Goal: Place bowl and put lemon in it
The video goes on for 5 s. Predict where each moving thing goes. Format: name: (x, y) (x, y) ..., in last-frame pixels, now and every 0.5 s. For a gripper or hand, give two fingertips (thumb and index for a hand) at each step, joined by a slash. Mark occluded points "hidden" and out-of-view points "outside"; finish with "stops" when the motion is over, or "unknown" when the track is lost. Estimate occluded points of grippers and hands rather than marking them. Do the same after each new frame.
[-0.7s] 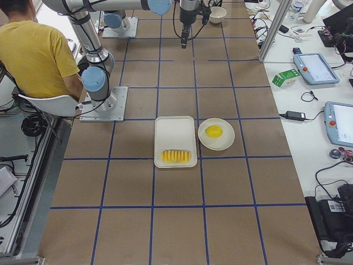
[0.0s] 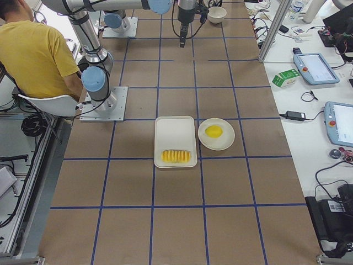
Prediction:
white bowl: (217, 15) (217, 15) (217, 15) (217, 15) (216, 15) (216, 14) (216, 14) hidden hidden hidden (200, 55)
yellow lemon: (213, 131) (213, 131) (213, 131) (213, 131) (213, 130) (213, 129) (211, 120) (205, 97) (201, 78) (201, 66) (201, 53)
left gripper: (182, 47)/(182, 44) (189, 65)/(189, 61) (201, 92)/(201, 87) (216, 123)/(214, 118) (216, 126)/(215, 121) (217, 130)/(215, 124) (215, 125)/(214, 119) (208, 102)/(207, 96) (204, 83)/(203, 77) (203, 70)/(203, 65) (203, 57)/(202, 53)
right gripper: outside outside outside (215, 10)/(215, 7) (214, 10)/(214, 7) (214, 10)/(214, 7) (212, 13)/(212, 11) (207, 26)/(207, 24) (204, 34)/(204, 32) outside outside

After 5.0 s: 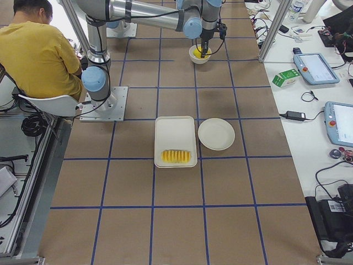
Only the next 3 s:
left gripper: (203, 57)/(202, 52) (202, 51)/(202, 47) (202, 52)/(201, 47) (201, 55)/(201, 51) (202, 56)/(202, 51) (197, 55)/(197, 51) (189, 56)/(189, 52)
person's hand: outside outside outside (69, 37)/(73, 36) (55, 35)/(60, 35) (39, 34)/(39, 31) (23, 35)/(17, 28)

